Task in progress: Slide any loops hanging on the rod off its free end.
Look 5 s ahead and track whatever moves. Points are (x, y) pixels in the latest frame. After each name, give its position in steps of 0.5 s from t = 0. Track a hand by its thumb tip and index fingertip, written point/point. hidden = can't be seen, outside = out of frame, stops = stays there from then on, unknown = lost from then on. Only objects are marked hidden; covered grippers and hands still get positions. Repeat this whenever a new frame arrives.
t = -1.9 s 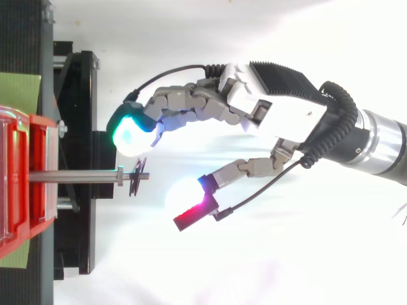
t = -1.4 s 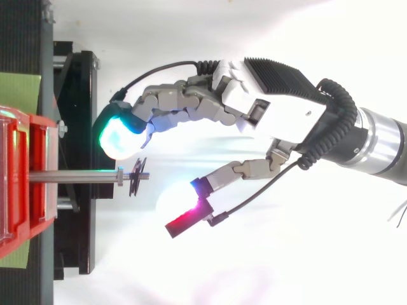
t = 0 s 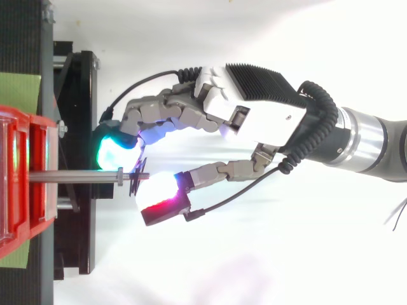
black rectangular loop: (133, 179) (133, 179) (136, 179) (141, 178) (145, 178) (144, 180) (141, 176) stops
black rectangular loop: (136, 177) (137, 178) (142, 177) (148, 176) (149, 177) (159, 188) (164, 189) (164, 187) (165, 189) (164, 195) (157, 196)
black rectangular loop: (139, 177) (141, 177) (147, 176) (153, 175) (153, 175) (165, 184) (169, 186) (169, 184) (170, 186) (169, 192) (163, 192)
robot hand with glowing fingertips: (140, 197)/(113, 170) (141, 200)/(113, 178) (145, 199)/(119, 185) (149, 193)/(128, 186) (154, 189)/(132, 176) (156, 179)/(136, 175) (160, 179)/(144, 172) (160, 177)/(144, 168) (160, 179)/(140, 167) (160, 185)/(139, 170) (155, 185)/(135, 171)

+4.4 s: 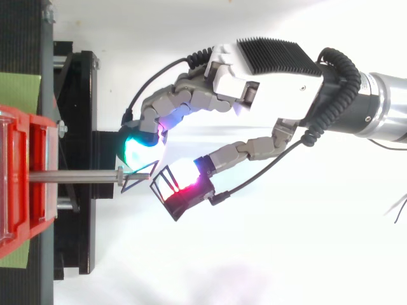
black rectangular loop: (140, 177) (140, 176) (140, 179) (141, 177) (153, 175) (165, 175) (197, 174) (200, 178) (202, 181) (209, 188) (211, 188)
black rectangular loop: (165, 194) (158, 196) (154, 196) (156, 194) (165, 194) (172, 194) (135, 140) stops
black rectangular loop: (170, 192) (163, 193) (160, 191) (162, 191) (169, 189) (183, 192) (186, 189) (179, 207) (177, 210) stops
robot hand with glowing fingertips: (161, 185)/(140, 170) (156, 185)/(135, 170) (152, 183)/(135, 174) (153, 182)/(137, 174) (159, 180)/(149, 173) (176, 180)/(166, 175) (205, 177)/(193, 170) (209, 181)/(199, 175) (212, 187)/(204, 178) (215, 189)/(209, 183) (216, 189)/(211, 185)

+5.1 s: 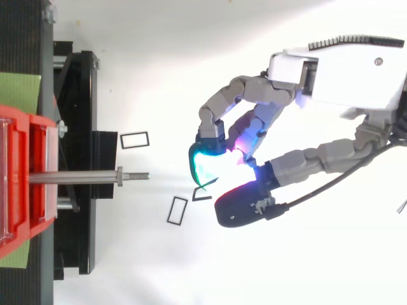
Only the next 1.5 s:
robot hand with glowing fingertips: (216, 189)/(211, 185) (211, 193)/(205, 187) (210, 189)/(204, 186) (208, 184)/(203, 186)

